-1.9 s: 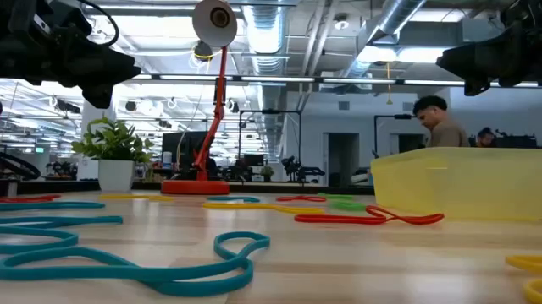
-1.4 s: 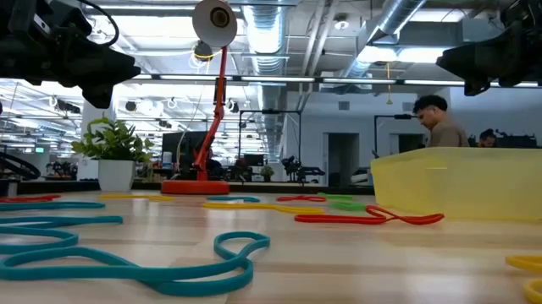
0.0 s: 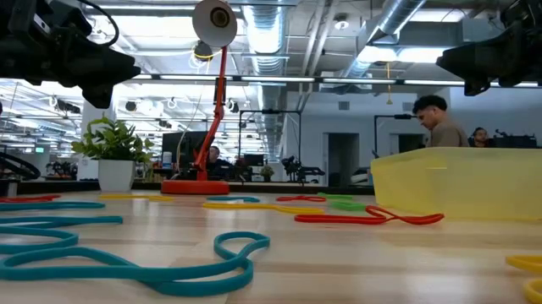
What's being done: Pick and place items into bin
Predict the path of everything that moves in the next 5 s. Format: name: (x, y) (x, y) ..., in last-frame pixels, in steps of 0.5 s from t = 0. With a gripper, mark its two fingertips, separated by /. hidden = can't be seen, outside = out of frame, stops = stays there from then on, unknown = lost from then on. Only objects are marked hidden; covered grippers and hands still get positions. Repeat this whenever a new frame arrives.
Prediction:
robot's left gripper: (138, 73)/(134, 66) (138, 73)/(134, 66) (141, 69)/(137, 63) (142, 57)/(138, 54) (143, 43)/(141, 43) (144, 51)/(141, 50) (144, 65)/(141, 64) (145, 68)/(143, 66) (144, 66)/(142, 64) (145, 79)/(145, 75) (163, 40)/(165, 40)
robot's right gripper: (441, 59)/(436, 63) (441, 59)/(436, 63) (441, 59)/(436, 63) (441, 59)/(436, 63) (441, 59)/(436, 63) (441, 59)/(436, 63) (441, 59)/(436, 63) (441, 45)/(436, 49) (441, 36)/(437, 39) (441, 37)/(436, 41) (437, 22)/(433, 27)

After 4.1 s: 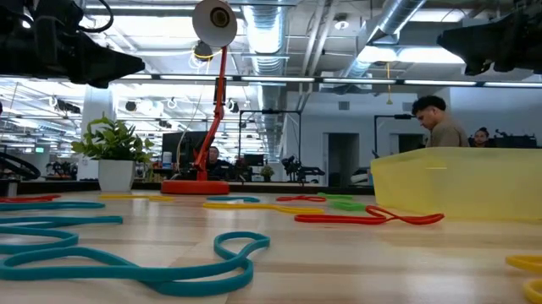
yellow rubber band: (137, 198) (137, 198) (137, 198) (137, 198) (137, 198) (138, 197) (144, 196) (162, 189) (189, 174) (210, 158) (207, 148)
robot's left gripper: (144, 67)/(142, 64) (145, 73)/(146, 70) (173, 38)/(175, 38) (188, 76)/(190, 76) (154, 171)/(154, 172) (144, 193)/(143, 197) (143, 208)/(143, 210) (175, 165)/(175, 165) (197, 137)/(197, 137) (212, 120)/(212, 120) (220, 109)/(220, 109)
robot's right gripper: (442, 36)/(437, 39) (443, 34)/(438, 38) (434, 25)/(431, 30) (424, 43)/(423, 47) (401, 42)/(401, 46) (365, 63)/(366, 66) (332, 67)/(335, 69) (307, 86)/(310, 86) (269, 94)/(272, 95) (225, 115)/(227, 117) (220, 113)/(222, 115)

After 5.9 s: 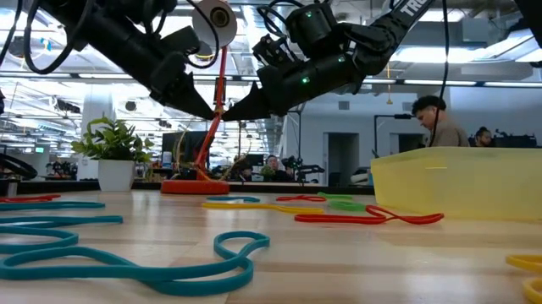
yellow rubber band: (210, 149) (253, 167) (349, 154) hidden hidden hidden hidden hidden hidden hidden hidden
robot's left gripper: (212, 120)/(213, 120) (208, 143)/(210, 145) (206, 143)/(209, 146) stops
robot's right gripper: (223, 117)/(223, 117) (253, 141)/(253, 141) (335, 101)/(335, 101) (407, 142)/(408, 142) (402, 154)/(407, 153) (349, 117)/(354, 117) (367, 131)/(372, 130) (387, 140)/(392, 138) (411, 162)/(416, 158) stops

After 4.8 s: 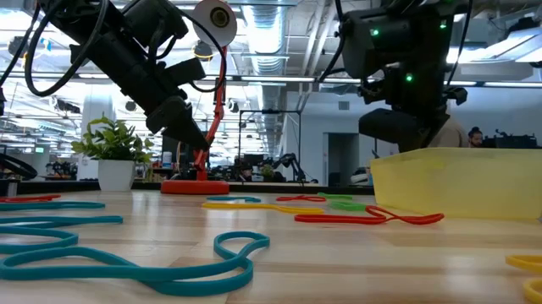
robot's right gripper: (408, 161)/(414, 158) (402, 161)/(408, 158) (406, 171)/(412, 167) (406, 168)/(407, 167) (399, 135)/(399, 135) (422, 113)/(422, 113) (428, 128)/(431, 126) (401, 132)/(406, 129) (298, 113)/(302, 114) (273, 184)/(277, 184) (266, 198)/(271, 199)

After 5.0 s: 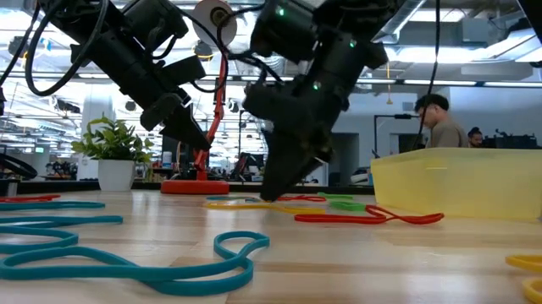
yellow rubber band: (263, 208) (266, 201) (275, 203) (306, 188) (348, 148) (387, 125) (442, 150) hidden hidden hidden hidden
robot's left gripper: (208, 147)/(208, 150) (208, 147)/(208, 150) (209, 146)/(208, 150) (208, 147)/(207, 151) (206, 149)/(205, 152) (205, 150)/(204, 153) (206, 149)/(206, 152) (213, 142)/(213, 145) (213, 142)/(213, 145) (212, 143)/(212, 146) (218, 137)/(217, 141)
robot's right gripper: (266, 198)/(271, 199) (278, 219)/(281, 218) (265, 193)/(265, 193) (323, 166)/(323, 166) (355, 96)/(355, 96) (396, 67)/(396, 67) (437, 119)/(437, 119) (433, 132)/(437, 128) (431, 60)/(429, 71) (495, 76)/(476, 91) outside

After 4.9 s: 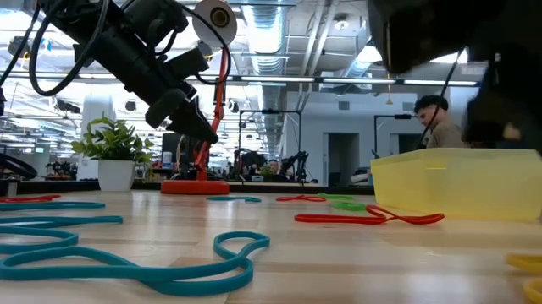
yellow rubber band: (529, 276) (529, 276) (529, 276) (529, 276) (523, 261) (482, 184) (371, 144) (390, 149) (410, 155) (429, 160) hidden
robot's right gripper: outside outside outside outside (506, 241)/(506, 242) (466, 92)/(466, 92) (384, 86)/(385, 86) (373, 82)/(373, 82) (425, 71)/(425, 71) (425, 128)/(425, 128) (418, 133)/(421, 131)

